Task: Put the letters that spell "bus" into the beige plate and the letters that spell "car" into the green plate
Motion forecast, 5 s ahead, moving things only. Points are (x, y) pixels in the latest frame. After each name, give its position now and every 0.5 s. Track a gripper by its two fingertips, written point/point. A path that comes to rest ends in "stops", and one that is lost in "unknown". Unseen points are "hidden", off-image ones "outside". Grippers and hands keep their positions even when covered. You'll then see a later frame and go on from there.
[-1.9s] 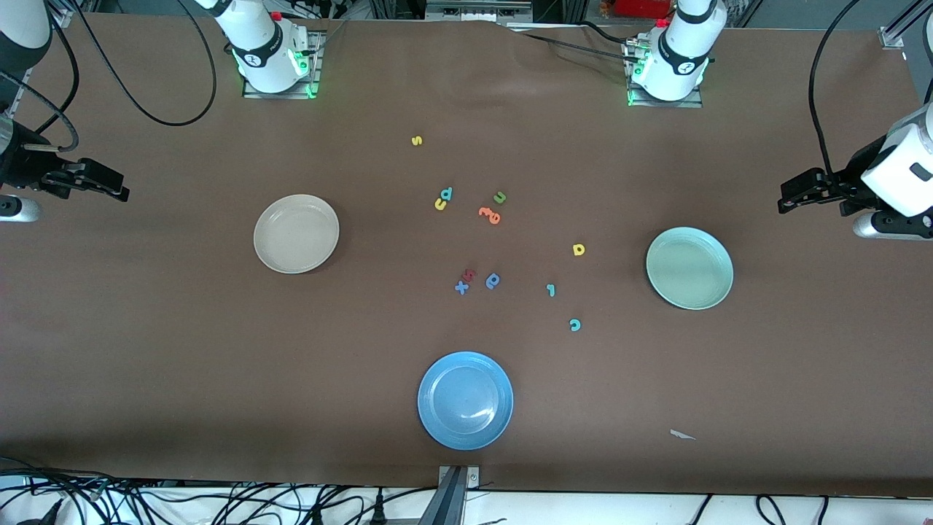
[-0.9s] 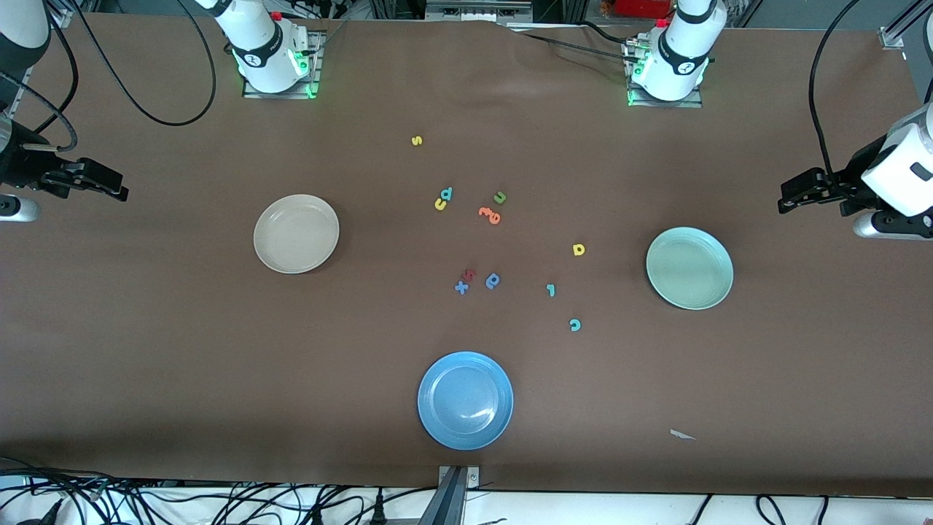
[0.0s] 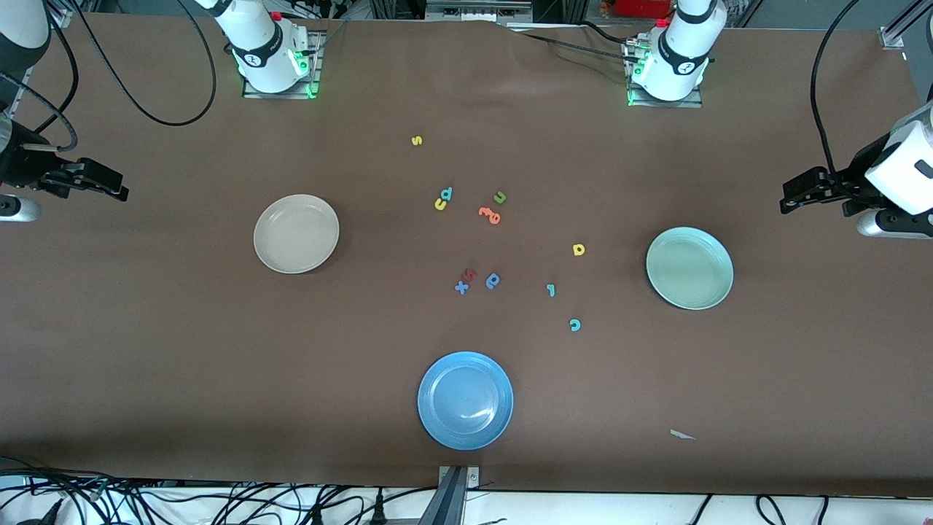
robot's left gripper: (783, 207)/(842, 209) (783, 207)/(842, 210) (782, 207)/(840, 210) (782, 207)/(840, 210) (781, 207)/(840, 210) (780, 207)/(839, 210) (780, 207)/(839, 210) (780, 207)/(839, 210) (780, 207)/(839, 210) (781, 207)/(840, 210) (759, 215)/(814, 219)
robot's right gripper: (71, 193)/(124, 196) (71, 193)/(124, 196) (71, 193)/(124, 196) (71, 193)/(124, 196) (71, 193)/(124, 196) (71, 193)/(124, 196) (71, 193)/(124, 196) (71, 193)/(124, 196) (79, 198)/(131, 200) (109, 220)/(158, 226) (194, 257)/(234, 270)

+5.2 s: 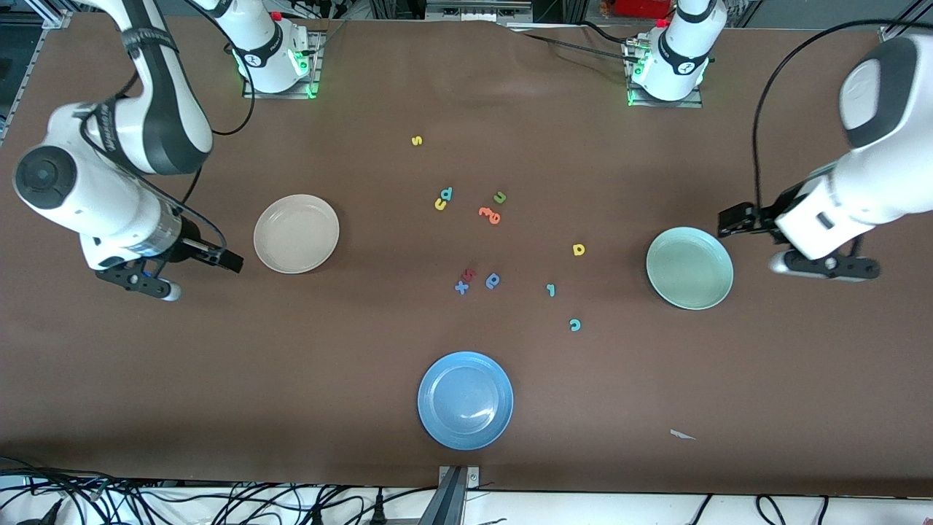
yellow letter a: (579, 249) (579, 249) hidden hidden hidden hidden hidden hidden hidden hidden (695, 295)
robot's left gripper: (723, 230)/(776, 236) (642, 247)/(689, 249) (592, 251)/(634, 251) (563, 250)/(600, 246) (564, 250)/(599, 247) (566, 248)/(593, 245) (566, 247)/(585, 245) (571, 247)/(582, 246) (585, 249)/(596, 249) (669, 272)/(682, 273) (681, 272)/(710, 275)
robot's right gripper: (196, 254)/(236, 267) (159, 215)/(204, 228) (137, 206)/(184, 219) (145, 210)/(192, 218) (195, 212)/(243, 211) (297, 195)/(342, 193) (360, 166)/(400, 166) (390, 155)/(425, 154) (402, 134)/(436, 130) (397, 142)/(428, 137) (398, 147)/(429, 143)

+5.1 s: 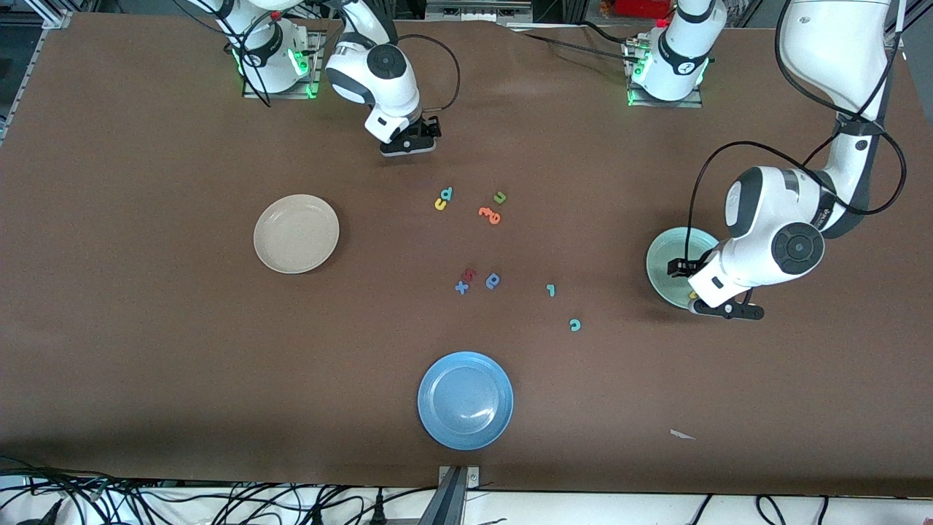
yellow letter s: hidden hidden hidden hidden (379, 171) hidden hidden hidden (316, 214) stops
teal letter c: (574, 324) (574, 324) (574, 324) hidden hidden hidden hidden hidden hidden hidden (684, 274)
robot's left gripper: (677, 271)/(709, 275) (606, 287)/(645, 283) (581, 318)/(618, 309) (562, 328)/(598, 320) (567, 326)/(588, 321) (569, 324)/(579, 322) (586, 319)/(595, 317) (645, 301)/(655, 301) (668, 269)/(678, 269) (647, 269)/(680, 272) (560, 277)/(598, 272)
robot's right gripper: (399, 146)/(430, 143) (407, 143)/(431, 139) (414, 143)/(425, 141) (407, 150)/(419, 149) (373, 172)/(386, 170) (319, 189)/(333, 186) (282, 204)/(296, 199) (283, 209)/(305, 202) (285, 209)/(320, 200) (360, 194)/(397, 190) (411, 194)/(446, 191)

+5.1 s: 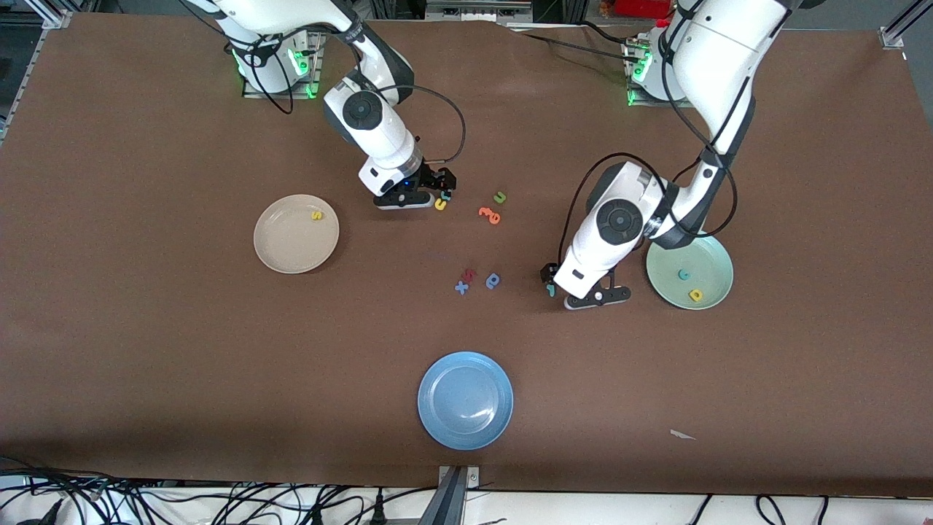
yellow letter u: (440, 204) (440, 204) hidden hidden hidden hidden hidden hidden hidden hidden (321, 222)
teal letter r: (551, 289) hidden hidden hidden hidden hidden hidden hidden hidden hidden (671, 274)
robot's left gripper: (554, 278)/(591, 273) (545, 286)/(580, 277) (543, 284)/(573, 276) (541, 288)/(568, 280) (544, 289)/(561, 285) (545, 290)/(554, 288) (546, 290)/(553, 289) (599, 293)/(606, 292) (662, 275)/(669, 277) (673, 268)/(695, 274) (695, 270)/(739, 279)
robot's right gripper: (413, 196)/(447, 194) (422, 200)/(455, 201) (424, 202)/(455, 201) (426, 204)/(450, 204) (427, 207)/(441, 207) (424, 210)/(428, 210) (397, 214)/(401, 214) (334, 215)/(338, 214) (295, 216)/(302, 214) (288, 215)/(319, 208) (351, 191)/(388, 184)

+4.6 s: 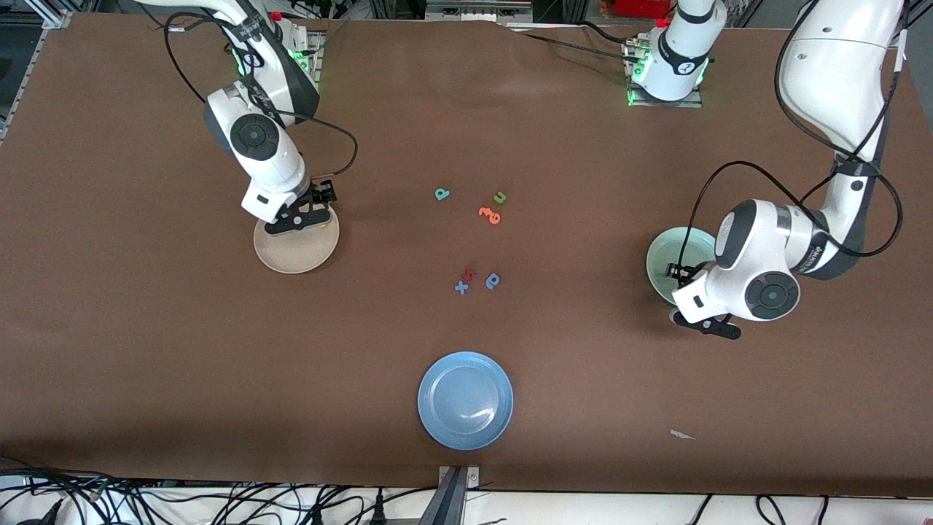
teal letter b: (440, 194) (440, 194) hidden hidden hidden hidden hidden hidden hidden (397, 216) hidden
robot's left gripper: (676, 270)/(702, 277) (699, 269)/(743, 278) (728, 248)/(774, 251) (779, 205)/(834, 208) (774, 209)/(830, 213) (780, 209)/(835, 211) (773, 207)/(829, 210) (771, 203)/(827, 207) stops
robot's right gripper: (292, 214)/(324, 206) (363, 186)/(401, 179) (404, 180)/(439, 175) (421, 184)/(455, 180) (426, 190)/(460, 186) (426, 197)/(460, 192) (427, 199)/(457, 194) (435, 199)/(451, 196) (426, 204)/(442, 202) (382, 216)/(398, 213) (324, 221)/(339, 216)

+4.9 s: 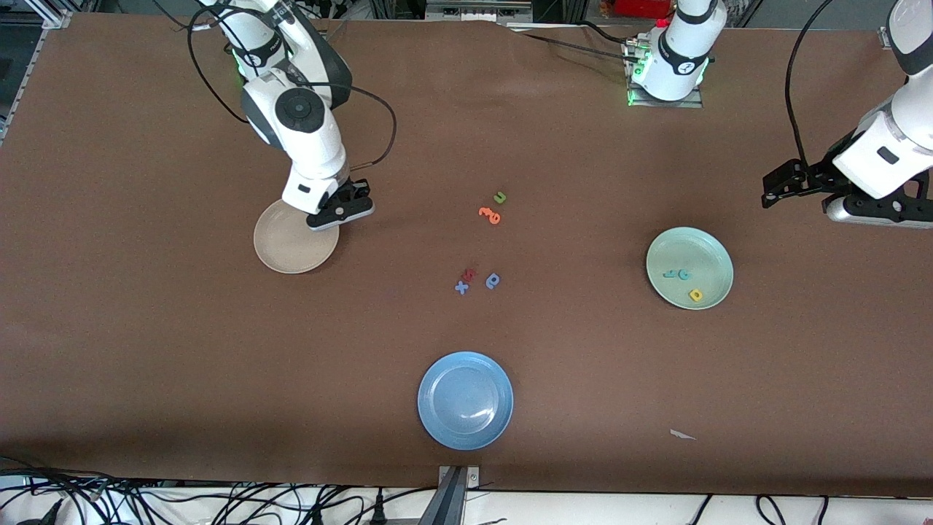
robot's right gripper: (332, 220)/(348, 214) (284, 232)/(299, 224) (280, 234)/(303, 220) (277, 233)/(314, 213) (216, 224)/(261, 208) (132, 193)/(184, 185) (74, 171)/(134, 169) (43, 164)/(103, 168) (68, 187)/(125, 194) (79, 192)/(135, 192) (82, 191)/(137, 193)

